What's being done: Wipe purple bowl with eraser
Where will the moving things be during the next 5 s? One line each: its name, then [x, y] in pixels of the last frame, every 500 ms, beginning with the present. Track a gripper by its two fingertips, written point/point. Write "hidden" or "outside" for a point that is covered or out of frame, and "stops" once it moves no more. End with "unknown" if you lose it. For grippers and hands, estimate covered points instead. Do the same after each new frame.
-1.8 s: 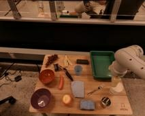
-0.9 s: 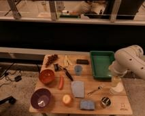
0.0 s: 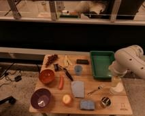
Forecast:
robot's right gripper: [112, 84]/[107, 68] [112, 84]/[107, 68] [112, 84]/[107, 68] [112, 84]/[107, 68] [111, 84]/[107, 67] [108, 80]/[105, 64] [102, 76]/[99, 61] [95, 72]/[92, 58] [92, 69]/[90, 55] [88, 67]/[86, 54] [88, 67]/[86, 54]

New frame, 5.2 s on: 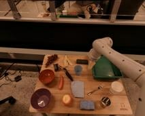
robot's right gripper: [87, 67]/[85, 54] [82, 65]/[80, 52] [80, 64]/[78, 51] [79, 63]/[77, 51] [78, 62]/[77, 50] [79, 62]/[78, 50] [80, 62]/[80, 50] [81, 62]/[80, 51] [81, 63]/[80, 52] [81, 63]/[81, 53] [81, 64]/[81, 54]

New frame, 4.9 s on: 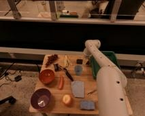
black eraser: [82, 62] [82, 62] [82, 62] [82, 62] [82, 62] [82, 62] [83, 62] [83, 61] [85, 58] [86, 59] [88, 59]
robot's right gripper: [81, 64]/[81, 53] [82, 64]/[81, 54] [82, 65]/[81, 55] [82, 65]/[81, 56] [82, 66]/[81, 56] [81, 65]/[80, 58] [81, 62]/[81, 60] [81, 61]/[81, 59] [83, 57]/[83, 55] [86, 55]/[86, 53] [87, 58]/[87, 57]

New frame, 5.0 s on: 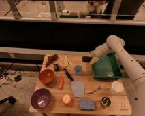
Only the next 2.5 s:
black eraser: [88, 59] [84, 62] [83, 62] [79, 66] [70, 76] [61, 85]
robot's right gripper: [87, 58]/[87, 57] [82, 61]/[82, 59] [82, 61]/[81, 59] [79, 64]/[78, 62] [71, 75]/[70, 74] [57, 84]/[56, 82]

